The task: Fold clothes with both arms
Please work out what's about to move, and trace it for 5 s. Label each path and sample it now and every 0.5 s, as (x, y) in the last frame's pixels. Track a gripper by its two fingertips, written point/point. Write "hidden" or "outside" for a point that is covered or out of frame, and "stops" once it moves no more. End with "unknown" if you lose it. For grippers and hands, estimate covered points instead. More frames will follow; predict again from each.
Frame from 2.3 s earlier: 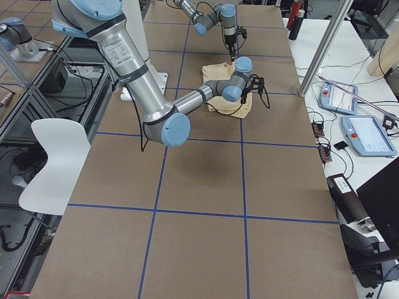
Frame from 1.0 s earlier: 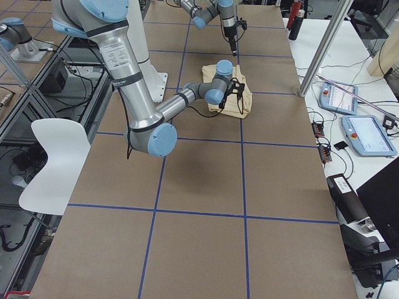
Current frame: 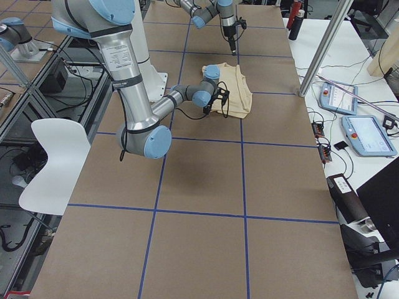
pale yellow shirt: (228, 90) (228, 90) (224, 94) (215, 98) (200, 104) (186, 109) stops
robot's left gripper: (232, 51)/(234, 56) (232, 51)/(234, 56) (232, 51)/(234, 56) (232, 51)/(234, 56) (232, 51)/(234, 56) (232, 51)/(234, 56) (219, 58)/(220, 63) (192, 72)/(194, 77) (184, 79)/(186, 83) (185, 81)/(186, 83) (187, 81)/(187, 82)
robot's right gripper: (211, 103)/(207, 114) (210, 106)/(208, 110) (206, 109)/(206, 109) (190, 113)/(190, 113) (161, 115)/(161, 115) (148, 113)/(147, 114) (172, 103)/(164, 113) (193, 95)/(185, 107) (197, 94)/(189, 106) stops

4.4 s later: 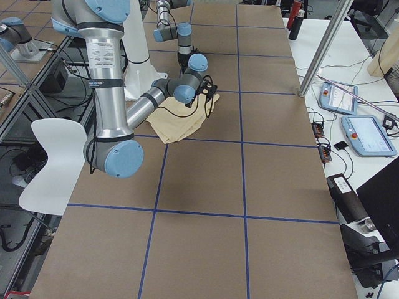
pale yellow shirt: (183, 110) (183, 110) (188, 106) (194, 102) (202, 98) (215, 94) (222, 92) (228, 91) (232, 90) stops
robot's left gripper: (185, 80)/(186, 83) (186, 81)/(187, 82) (192, 79)/(193, 79) (208, 73)/(208, 73) (225, 75)/(225, 75) (244, 76)/(244, 76) (254, 76)/(254, 76) (259, 74)/(260, 74) (263, 68)/(265, 70) (259, 65)/(262, 69) (253, 61)/(254, 65)
robot's right gripper: (198, 94)/(190, 106) (198, 95)/(190, 108) (198, 96)/(190, 108) (200, 95)/(192, 108) (203, 94)/(196, 106) (205, 92)/(197, 105) (207, 93)/(199, 106) (207, 94)/(199, 107) (208, 93)/(200, 106) (206, 88)/(199, 101) (197, 86)/(194, 98)

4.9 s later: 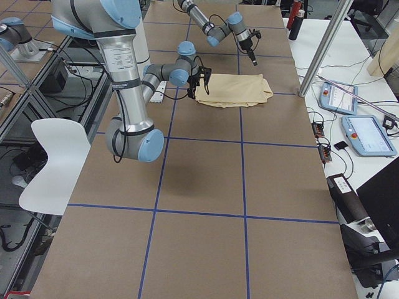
robot's right gripper: (198, 86)/(194, 98) (199, 88)/(199, 97) (201, 93)/(203, 102) (202, 95)/(204, 104) (201, 96)/(203, 105) (202, 98)/(204, 107) (203, 101)/(204, 110) (202, 103)/(204, 113) (204, 105)/(205, 114) (210, 96)/(212, 106) (212, 96)/(215, 105)

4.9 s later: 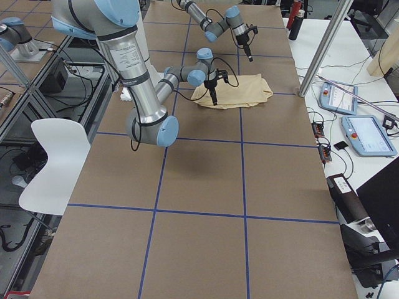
robot's right gripper: (213, 96)/(215, 105) (210, 100)/(212, 109) (208, 102)/(210, 111) (209, 103)/(211, 113) (209, 106)/(211, 116) (210, 110)/(212, 119) (218, 103)/(220, 113) (225, 100)/(227, 110) (235, 100)/(237, 110) stops

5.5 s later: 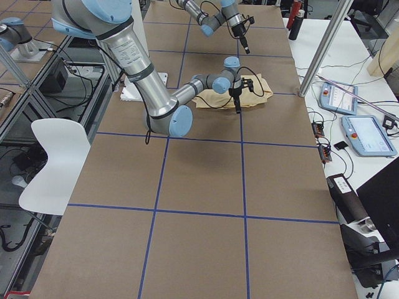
robot's left gripper: (248, 53)/(248, 54) (248, 53)/(248, 54) (248, 53)/(248, 54) (240, 59)/(241, 60) (219, 69)/(222, 72) (210, 72)/(213, 76) (203, 75)/(207, 79) (202, 77)/(205, 80) stops
robot's right gripper: (236, 103)/(238, 113) (239, 106)/(241, 115) (240, 108)/(243, 118) (234, 100)/(236, 111) (224, 92)/(225, 103) stops

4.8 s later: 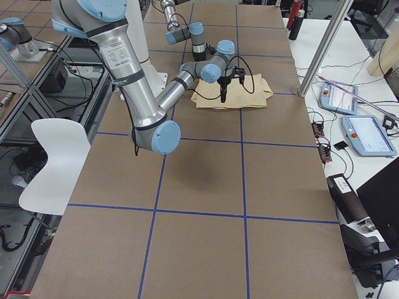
robot's right gripper: (223, 90)/(223, 102) (222, 90)/(220, 102) (214, 92)/(209, 102) (207, 96)/(200, 105) (201, 99)/(194, 107) (198, 100)/(192, 109) (199, 101)/(192, 109) (199, 101)/(193, 109) (199, 103)/(194, 109) (199, 104)/(196, 108) (198, 105)/(198, 106)

